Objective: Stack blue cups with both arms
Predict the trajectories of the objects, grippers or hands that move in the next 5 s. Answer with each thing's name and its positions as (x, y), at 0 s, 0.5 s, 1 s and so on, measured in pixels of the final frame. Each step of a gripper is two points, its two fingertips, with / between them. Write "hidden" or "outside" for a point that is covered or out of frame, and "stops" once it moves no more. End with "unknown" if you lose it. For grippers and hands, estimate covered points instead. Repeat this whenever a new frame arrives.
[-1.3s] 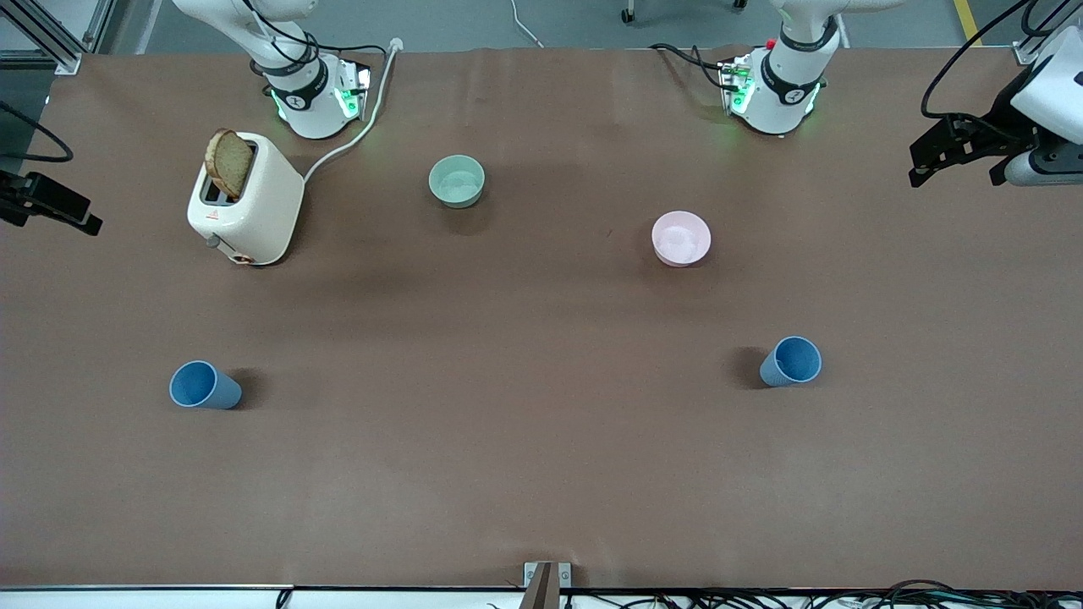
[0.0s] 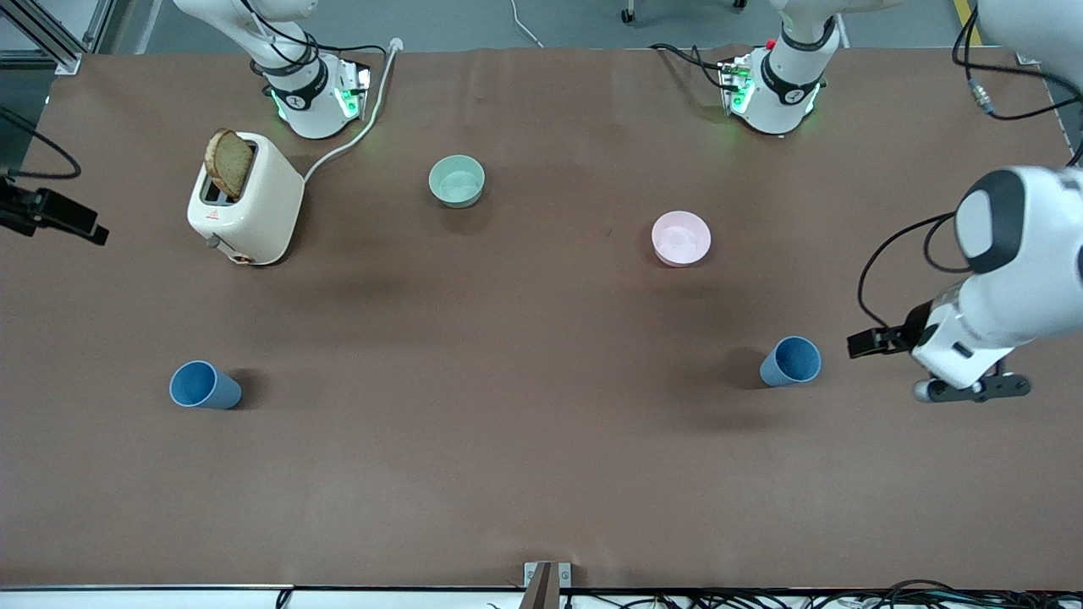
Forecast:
blue cup: (205, 386) (205, 386) (205, 386) (205, 386) (205, 386) (205, 385) (204, 384) (226, 377) (351, 339) (459, 310) (505, 311)
blue cup: (790, 362) (790, 362) (790, 362) (790, 362) (780, 363) (724, 355) (633, 349) (561, 343) (554, 338) stops
robot's left gripper: (854, 352)/(909, 348) (815, 361)/(862, 358) (804, 360)/(838, 358) (801, 366)/(817, 365) (800, 366)/(802, 366) (736, 350)/(737, 349) (608, 317)/(610, 316) (572, 332)/(574, 331) (554, 332)/(569, 317) (602, 309)/(639, 271) (797, 307)/(846, 273)
robot's right gripper: (38, 230)/(103, 238) (84, 324)/(140, 332) (118, 356)/(168, 360) (147, 378)/(194, 379) (151, 381)/(198, 382) (175, 389)/(201, 390) (180, 393)/(182, 393) (203, 380)/(205, 380) (339, 351)/(341, 351) (460, 293)/(462, 294) (524, 302)/(526, 302)

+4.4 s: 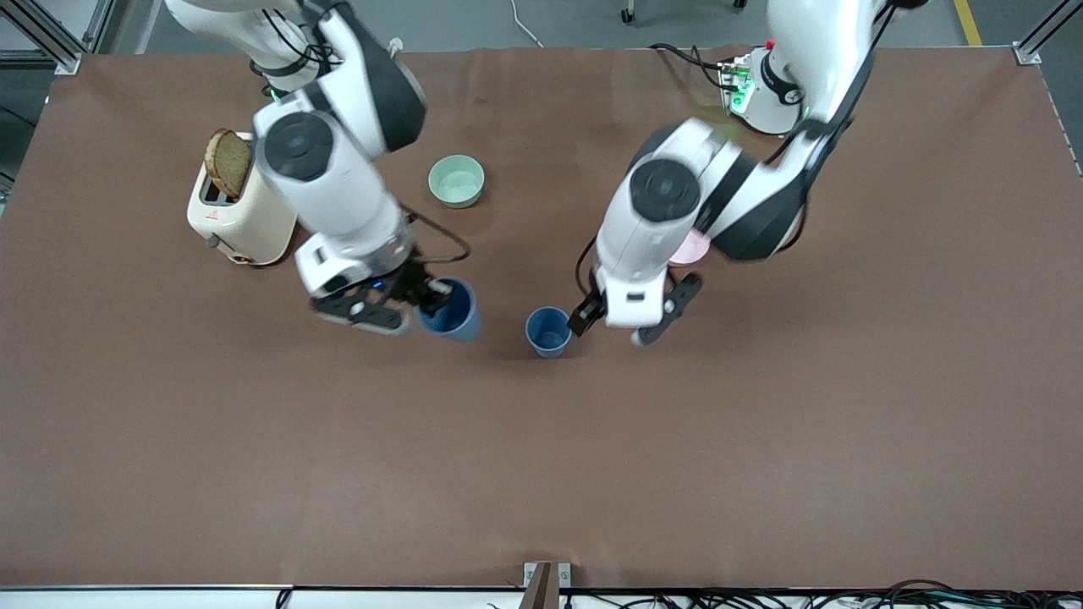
blue cup: (448, 310) (494, 311) (540, 313) (551, 317) (550, 322) stops
robot's left gripper: (584, 325)/(618, 288) (749, 306)/(796, 270) (930, 265)/(996, 242) (960, 193)/(1038, 184) (900, 190)/(973, 193) (895, 196)/(968, 200) (896, 201)/(968, 201) (892, 199)/(963, 197) (888, 199)/(958, 197) (892, 199)/(964, 197) (908, 202)/(981, 200)
robot's right gripper: (430, 310)/(432, 310) (518, 293)/(520, 294) (531, 310)/(533, 311) (531, 312)/(533, 312) (530, 312)/(533, 312) (516, 308)/(550, 313) (411, 319)/(466, 337) (196, 314)/(253, 338) (41, 288)/(107, 308) (13, 231)/(85, 239) (17, 225)/(89, 231)

